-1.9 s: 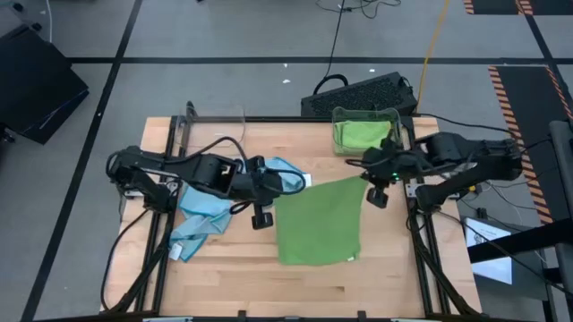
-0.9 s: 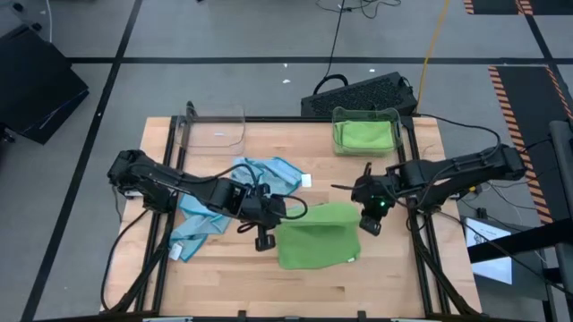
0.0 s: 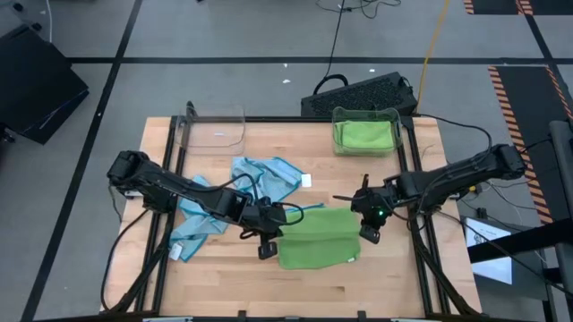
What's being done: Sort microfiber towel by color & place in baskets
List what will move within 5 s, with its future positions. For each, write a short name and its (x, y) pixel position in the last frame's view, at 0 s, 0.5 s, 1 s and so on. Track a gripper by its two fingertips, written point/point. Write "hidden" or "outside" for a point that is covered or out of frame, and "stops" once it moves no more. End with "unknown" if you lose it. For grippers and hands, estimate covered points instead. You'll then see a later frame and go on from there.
robot's left gripper: (282, 235)/(282, 235) (282, 236)/(282, 236) (282, 240)/(282, 240) (283, 242)/(283, 243) (282, 250)/(282, 250) (284, 250)/(285, 254) (282, 253)/(284, 261) (290, 249)/(293, 257) (295, 238)/(298, 245) (282, 210)/(287, 216) (275, 207)/(276, 221)
robot's right gripper: (361, 235)/(361, 235) (358, 240)/(358, 239) (356, 240)/(357, 240) (358, 243)/(358, 243) (357, 247)/(357, 247) (360, 253)/(360, 250) (361, 259)/(362, 251) (361, 261)/(364, 251) (365, 259)/(368, 250) (358, 243)/(361, 236) (353, 234)/(358, 228)

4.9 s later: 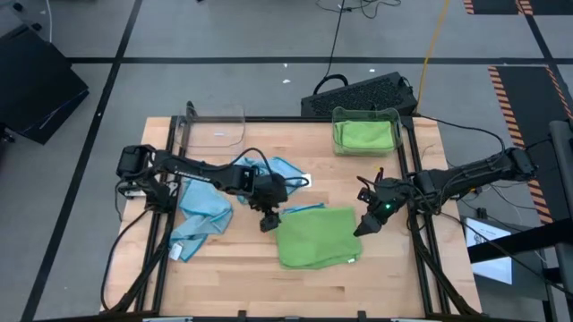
robot's left gripper: (278, 207)/(280, 221) (273, 213)/(272, 225) (276, 215)/(277, 224) (278, 226)/(278, 227) (288, 233)/(288, 233) (291, 230)/(291, 230) (291, 232)/(291, 232) stops
robot's right gripper: (354, 235)/(358, 229) (348, 222)/(356, 219) (346, 215)/(350, 211) (351, 218)/(352, 210) (315, 204)/(314, 191) (309, 216)/(303, 202) (301, 220)/(295, 205) (297, 226)/(290, 211) (295, 235)/(288, 221) (294, 235)/(290, 227) (294, 236)/(291, 232)

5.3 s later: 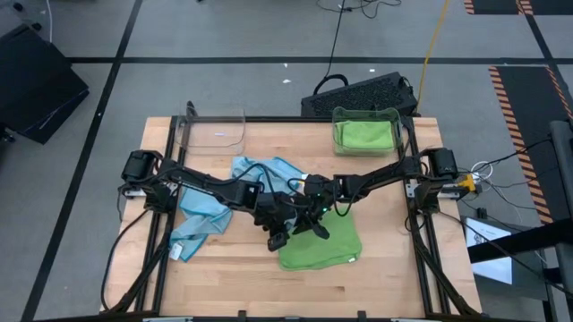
green microfiber towel: (320, 240) (320, 240) (320, 240) (319, 238) (318, 234) (318, 233) (313, 230) (300, 226) (291, 226) (289, 220) (291, 213)
robot's left gripper: (290, 235)/(290, 236) (282, 231)/(286, 238) (265, 243)/(275, 254) (272, 238)/(282, 248) (281, 240)/(289, 249) (289, 250)/(291, 253) (283, 252)/(283, 252) (273, 233)/(273, 234) (254, 239)/(254, 239) (251, 231)/(251, 231) (259, 198)/(259, 198)
robot's right gripper: (292, 235)/(292, 235) (292, 235)/(292, 235) (292, 231)/(292, 231) (292, 223)/(292, 223) (290, 211)/(290, 211) (290, 210)/(290, 210) (295, 209)/(295, 209) (301, 197)/(301, 197) (290, 225)/(290, 225) (296, 220)/(296, 220) (301, 190)/(301, 190)

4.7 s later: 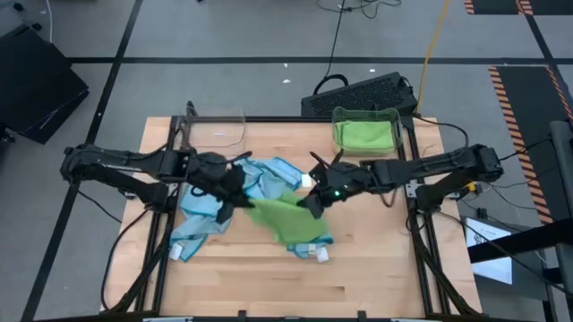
green microfiber towel: (288, 218) (293, 210) (299, 210) stops
robot's left gripper: (255, 206)/(255, 207) (263, 197)/(263, 197) (277, 196)/(277, 196) (280, 201)/(280, 201) (282, 206)/(282, 206) (281, 218)/(281, 218) (280, 220)/(280, 220) (280, 219)/(280, 219) (279, 217)/(279, 218) (276, 203)/(276, 203) (273, 206)/(273, 206)
robot's right gripper: (298, 204)/(298, 204) (302, 187)/(302, 187) (315, 186)/(316, 185) (317, 195)/(320, 190) (299, 177)/(302, 170) (300, 196)/(300, 189) (293, 199)/(294, 195) (291, 199)/(290, 197) (291, 197)/(291, 197) (304, 186)/(304, 186) (308, 203)/(308, 203)

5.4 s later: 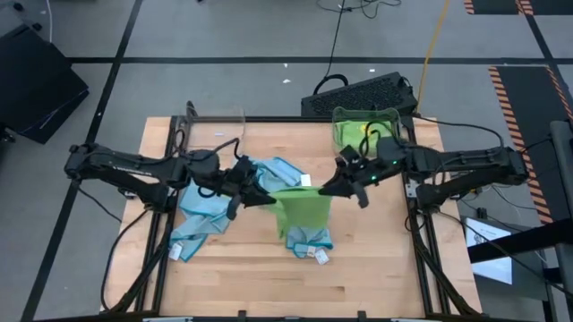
green microfiber towel: (301, 208) (305, 210) (308, 213) (314, 216) (321, 224) (312, 209) (304, 192) (304, 195) (305, 205) stops
robot's left gripper: (275, 204)/(275, 204) (288, 231)/(288, 231) (290, 203)/(290, 203) (292, 198)/(292, 198) (299, 216)/(299, 216) (292, 189)/(292, 190) (287, 163)/(287, 164) (283, 171)/(283, 172) (287, 190)/(287, 191) (288, 206)/(288, 206) (291, 213)/(291, 213)
robot's right gripper: (320, 194)/(320, 194) (346, 218)/(346, 218) (337, 198)/(337, 198) (336, 193)/(336, 193) (357, 211)/(357, 211) (335, 184)/(335, 184) (321, 157)/(321, 157) (317, 164)/(317, 164) (321, 190)/(321, 190) (325, 206)/(325, 206) (329, 211)/(329, 211)

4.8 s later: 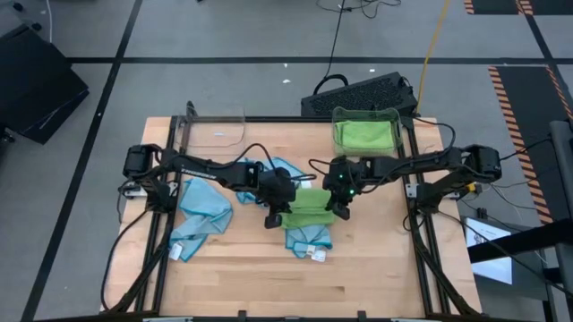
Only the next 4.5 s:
robot's left gripper: (290, 212)/(290, 212) (292, 213)/(292, 213) (295, 214)/(294, 222) (296, 206)/(297, 213) (310, 200)/(311, 201) (318, 206)/(318, 207) (312, 203)/(313, 204) (307, 210)/(307, 211) (305, 216)/(305, 217) (305, 215)/(305, 216)
robot's right gripper: (327, 210)/(327, 210) (331, 213)/(332, 212) (332, 216)/(332, 213) (336, 221)/(339, 213) (335, 209)/(344, 204) (332, 205)/(343, 205) (325, 204)/(336, 205) (320, 206)/(329, 206) (318, 207)/(325, 208) (316, 210)/(318, 210)

